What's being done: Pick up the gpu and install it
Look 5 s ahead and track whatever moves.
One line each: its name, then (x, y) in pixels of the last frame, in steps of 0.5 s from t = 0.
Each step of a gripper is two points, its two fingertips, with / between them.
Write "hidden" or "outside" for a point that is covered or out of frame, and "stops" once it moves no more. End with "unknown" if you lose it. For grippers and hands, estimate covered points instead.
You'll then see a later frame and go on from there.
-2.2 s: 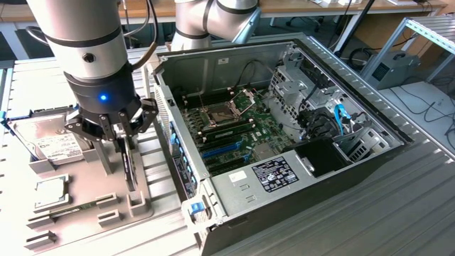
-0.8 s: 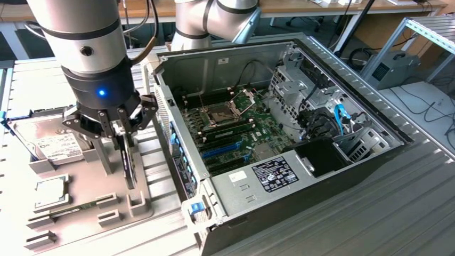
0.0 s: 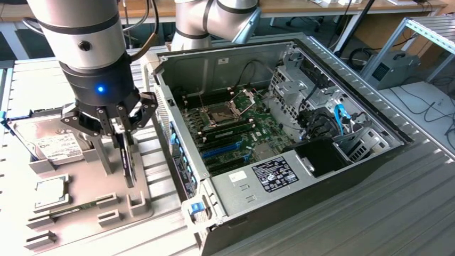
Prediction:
graphics card: (127, 159) (126, 158) (126, 157) (126, 156) (125, 155) (125, 153) (124, 152) (124, 151) (124, 149) stops
black two-finger gripper: (116, 147)/(131, 144) (116, 146)/(130, 143) (115, 145)/(130, 142) (115, 144)/(130, 141) (115, 143)/(129, 140) (114, 142)/(129, 139) (114, 141)/(129, 138) (113, 139)/(129, 136) (113, 138)/(128, 135) stops

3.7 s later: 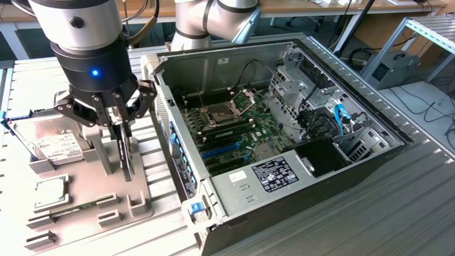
graphics card: (124, 150) (123, 149) (123, 148) (123, 146) (122, 145) (121, 143) (121, 141) (120, 139) (120, 138) stops
black two-finger gripper: (113, 139)/(129, 136) (113, 137)/(128, 135) (112, 136)/(128, 133) (112, 135)/(128, 132) (112, 134)/(127, 131) (111, 132)/(127, 129) (110, 130)/(126, 127) (109, 129)/(126, 126) (109, 127)/(126, 124) stops

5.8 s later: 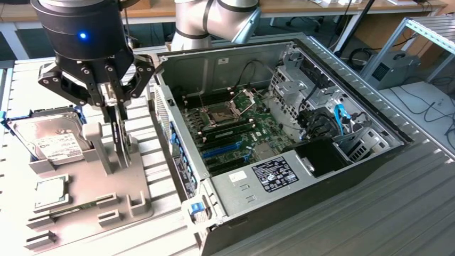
graphics card: (119, 132) (118, 130) (117, 128) (117, 126) (116, 124) (116, 121) (115, 119) (120, 117) (127, 114) (134, 112) (141, 109)
black two-finger gripper: (107, 122)/(124, 119) (106, 119)/(124, 117) (106, 117)/(124, 114) (105, 116)/(123, 113) (104, 114)/(123, 111) (103, 111)/(122, 109) (103, 109)/(121, 106) (108, 107)/(126, 104) (115, 104)/(133, 102) (123, 102)/(140, 99) (130, 99)/(147, 97)

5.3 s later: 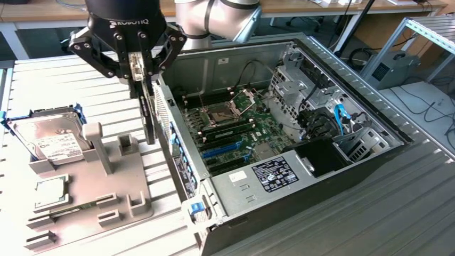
graphics card: (145, 107) (168, 102) (190, 100) (200, 100) (205, 99) (209, 98) (214, 97) (219, 97) (224, 96) (230, 95) (236, 94)
black two-finger gripper: (134, 97)/(151, 95) (158, 92)/(174, 90) (180, 90)/(195, 87) (191, 89)/(205, 86) (195, 88)/(209, 85) (199, 88)/(213, 85) (204, 87)/(218, 84) (210, 87)/(222, 84) (214, 87)/(227, 83) (220, 86)/(232, 82) (226, 85)/(237, 81)

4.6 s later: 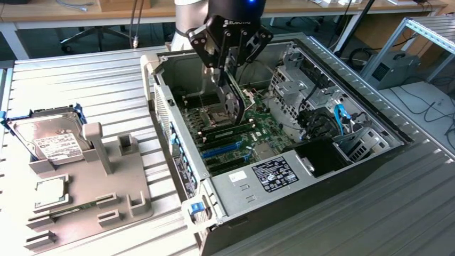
graphics card: (231, 95) (237, 94) (243, 93) (249, 92) (253, 92) (257, 91) (261, 91) (264, 92) (267, 92) (270, 93) (272, 94)
black two-finger gripper: (221, 86)/(233, 82) (227, 85)/(238, 81) (233, 84)/(244, 80) (240, 83)/(250, 79) (245, 83)/(254, 79) (249, 83)/(258, 78) (253, 83)/(262, 78) (257, 84)/(266, 79) (260, 84)/(269, 79) (264, 85)/(272, 80) (267, 86)/(274, 81)

